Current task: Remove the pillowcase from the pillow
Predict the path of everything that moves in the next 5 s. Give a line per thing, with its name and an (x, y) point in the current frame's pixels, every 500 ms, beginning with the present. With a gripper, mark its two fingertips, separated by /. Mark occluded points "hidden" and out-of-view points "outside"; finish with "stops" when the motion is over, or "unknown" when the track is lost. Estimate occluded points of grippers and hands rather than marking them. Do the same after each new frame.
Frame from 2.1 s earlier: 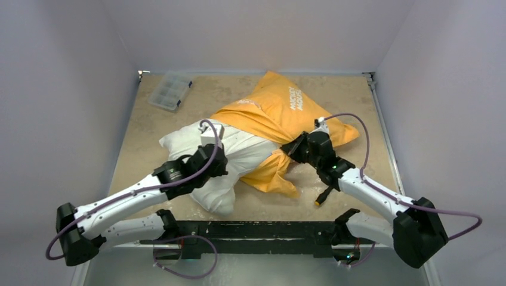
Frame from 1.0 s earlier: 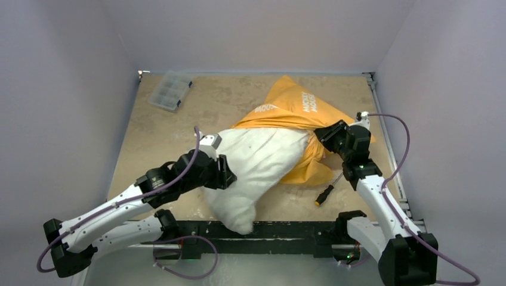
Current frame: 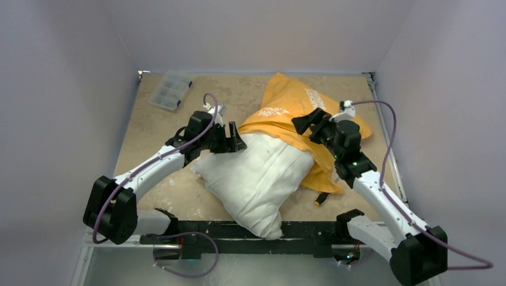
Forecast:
white pillow: (278, 156) (278, 158) (278, 159) (275, 160) (264, 165) (258, 164) (252, 162) (247, 160) (245, 160) (245, 160) (236, 146)
orange pillowcase: (304, 128) (307, 129) (310, 129) (311, 129) (308, 133) (304, 128) (294, 134) (287, 133) (285, 133) (285, 133) (280, 121)
robot's left gripper: (231, 147)/(246, 146) (241, 151)/(241, 151) (239, 152)/(240, 152) (235, 152)/(235, 152) (222, 157)/(223, 157) (213, 155)/(214, 155) (205, 139)/(207, 139) (215, 139)/(236, 141) (254, 168)/(275, 180) (255, 170)/(269, 179) (250, 149)/(251, 150)
robot's right gripper: (293, 119)/(310, 126) (268, 110)/(290, 113) (247, 131)/(270, 128) (267, 123)/(269, 123) (306, 96)/(306, 96) (310, 92)/(312, 92) (308, 95)/(324, 98) (303, 118)/(321, 123) (303, 122)/(319, 128) (301, 124)/(317, 130) (283, 135)/(299, 138)

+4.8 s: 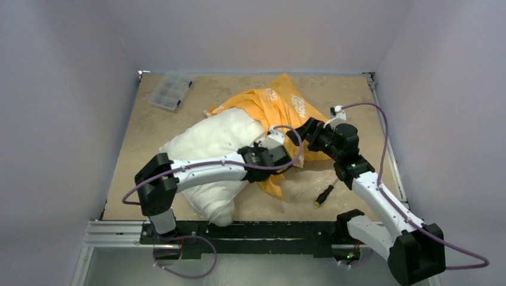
white pillow: (238, 149) (233, 138) (225, 136) (228, 133) (230, 130) (231, 131) (224, 127) (168, 142) (164, 135) (184, 105) (201, 126)
orange pillowcase: (278, 123) (282, 116) (280, 118) (288, 118) (295, 118) (309, 120) (316, 111) (360, 108) (372, 111) (339, 139) (336, 143)
robot's left gripper: (253, 159)/(253, 159) (252, 140)/(252, 141) (234, 131)/(235, 131) (210, 127)/(211, 127) (206, 123)/(207, 123) (200, 126)/(201, 126) (181, 122)/(182, 122) (127, 126)/(128, 125) (144, 115)/(145, 115) (175, 87)/(176, 86) (203, 128)/(204, 128)
robot's right gripper: (288, 132)/(304, 136) (272, 142)/(287, 143) (280, 138)/(280, 138) (304, 122)/(304, 122) (323, 113)/(324, 113) (345, 113)/(345, 113) (354, 102)/(354, 103) (393, 83)/(394, 84) (382, 78)/(383, 79) (341, 113)/(354, 122) (358, 94)/(380, 98)

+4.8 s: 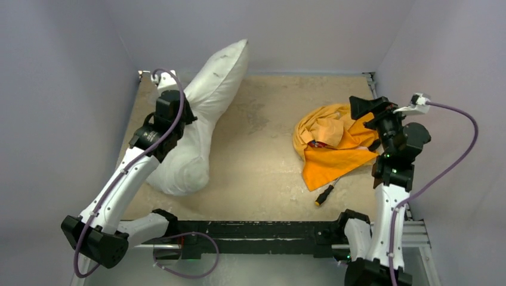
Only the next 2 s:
white pillow: (198, 122) (208, 134) (213, 143) stops
robot's left gripper: (186, 107)/(187, 107) (224, 142)/(226, 142) (201, 112)/(224, 107) (127, 139)/(155, 129) (115, 159)/(140, 147)
robot's right gripper: (352, 96)/(371, 103) (364, 102)/(391, 105) (387, 110)/(418, 115) (396, 121)/(427, 127) (401, 131)/(433, 136)

